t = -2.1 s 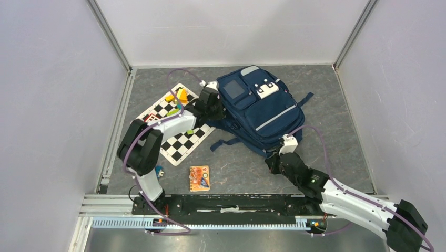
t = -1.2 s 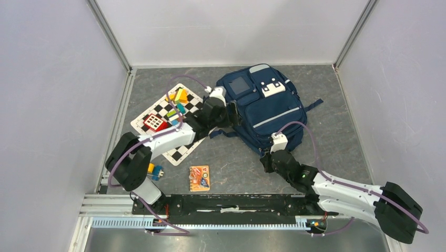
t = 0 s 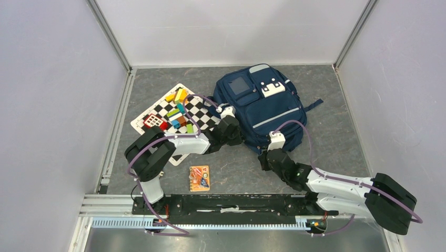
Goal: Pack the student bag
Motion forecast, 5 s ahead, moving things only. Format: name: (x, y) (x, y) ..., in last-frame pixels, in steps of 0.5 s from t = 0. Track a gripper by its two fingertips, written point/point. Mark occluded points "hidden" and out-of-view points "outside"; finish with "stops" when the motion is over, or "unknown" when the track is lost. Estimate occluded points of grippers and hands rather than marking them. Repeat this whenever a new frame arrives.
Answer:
navy blue backpack: (261, 109) (261, 109) (261, 109) (260, 109) (259, 109) (258, 109) (258, 109) (258, 109) (257, 109) (255, 111) (249, 114)
robot's left gripper: (244, 138)/(244, 138) (244, 138)/(244, 138) (244, 138)/(244, 138) (243, 138)/(243, 138) (235, 133)/(235, 133) (228, 125)/(230, 125) (228, 137)/(241, 137) (236, 142)/(251, 140) (244, 144)/(244, 143) (239, 141)/(239, 141) (216, 136)/(216, 136)
robot's right gripper: (259, 157)/(259, 157) (257, 153)/(259, 153) (256, 150)/(261, 150) (258, 147)/(259, 147) (261, 146)/(261, 146) (256, 151)/(256, 151) (254, 153)/(254, 153) (254, 153)/(254, 153) (259, 150)/(259, 150) (270, 148)/(270, 148) (278, 145)/(278, 145)

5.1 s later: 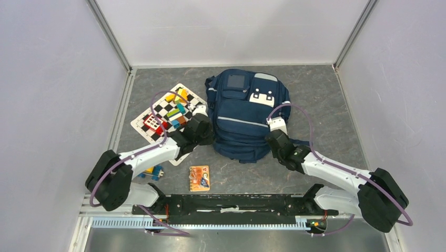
navy blue backpack: (247, 115) (247, 115) (247, 115) (247, 115) (247, 116) (245, 120) (240, 123) stops
robot's left gripper: (210, 136)/(214, 136) (219, 127)/(234, 137) (241, 140)/(252, 156) (251, 140)/(258, 149) (250, 145)/(250, 145) (237, 149)/(237, 149) (233, 151)/(233, 151) (222, 149)/(236, 161) (213, 143)/(231, 146) (201, 142)/(218, 138) (203, 139)/(215, 135)
robot's right gripper: (278, 146)/(278, 146) (275, 146)/(275, 146) (274, 147)/(274, 147) (275, 146)/(275, 146) (281, 145)/(281, 145) (284, 139)/(284, 139) (282, 137)/(282, 137) (281, 133)/(290, 131) (267, 132)/(282, 122) (255, 134)/(266, 130) (250, 134)/(259, 133)

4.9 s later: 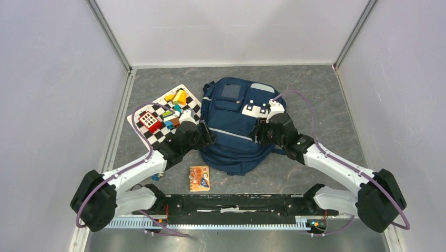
robot's left gripper: (203, 139)/(215, 135) (210, 138)/(212, 138) (211, 139)/(212, 139) (213, 140)/(214, 140) (215, 141)/(215, 141) (229, 150)/(230, 150) stops
robot's right gripper: (250, 134)/(259, 133) (250, 136)/(256, 135) (255, 138)/(255, 138) (246, 133)/(246, 133) (240, 131)/(248, 129) (267, 137)/(276, 136) (268, 135)/(273, 134) (270, 135)/(273, 134) (269, 136)/(269, 136) (248, 138)/(248, 138) (228, 139)/(228, 139)

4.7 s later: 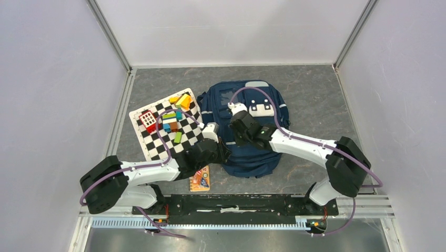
navy blue backpack: (245, 128) (245, 128) (245, 128) (245, 128) (245, 128) (245, 129) (245, 133) (245, 135) stops
robot's left gripper: (231, 152)/(231, 152) (229, 151)/(230, 151) (222, 150)/(234, 153) (221, 137)/(234, 142) (229, 134)/(242, 144) (240, 140)/(246, 149) (242, 151)/(242, 151) (245, 163)/(245, 163) (244, 164)/(244, 164) (245, 156)/(251, 168) (245, 144)/(253, 155)
robot's right gripper: (235, 138)/(235, 138) (227, 138)/(227, 138) (239, 129)/(253, 123) (250, 141)/(253, 140) (255, 151)/(255, 151) (260, 150)/(265, 147) (267, 141)/(283, 137) (265, 145)/(281, 147) (271, 153)/(275, 154) (271, 157)/(271, 157) (271, 157)/(271, 157)

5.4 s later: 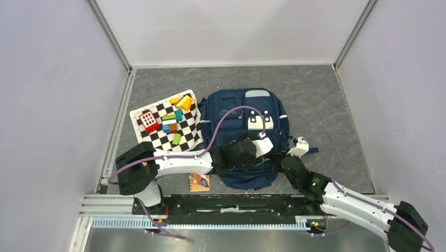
navy blue backpack: (245, 138) (245, 138) (245, 138) (245, 138) (246, 136) (248, 133) stops
robot's left gripper: (243, 143)/(252, 158) (244, 140)/(252, 155) (250, 147)/(250, 147) (250, 141)/(250, 141) (243, 135)/(243, 135) (247, 134)/(247, 134) (253, 132)/(253, 132) (261, 133)/(261, 133) stops
robot's right gripper: (270, 157)/(270, 157) (270, 157)/(270, 157) (269, 156)/(270, 156) (264, 156)/(280, 155) (247, 168)/(258, 156) (241, 163)/(255, 149) (267, 149)/(287, 144) (277, 144)/(296, 145) (273, 143)/(292, 139) (250, 159)/(259, 147) (226, 187)/(229, 173)

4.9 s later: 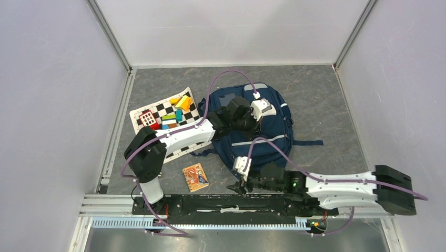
robot's right gripper: (226, 186)/(230, 172) (202, 188)/(204, 176) (201, 186)/(203, 177) (198, 183)/(199, 177) (200, 176)/(200, 176) (214, 175)/(214, 175) (256, 153)/(256, 153) (275, 134)/(275, 134) (265, 129)/(265, 129) (262, 134)/(262, 134) (264, 138)/(264, 138)

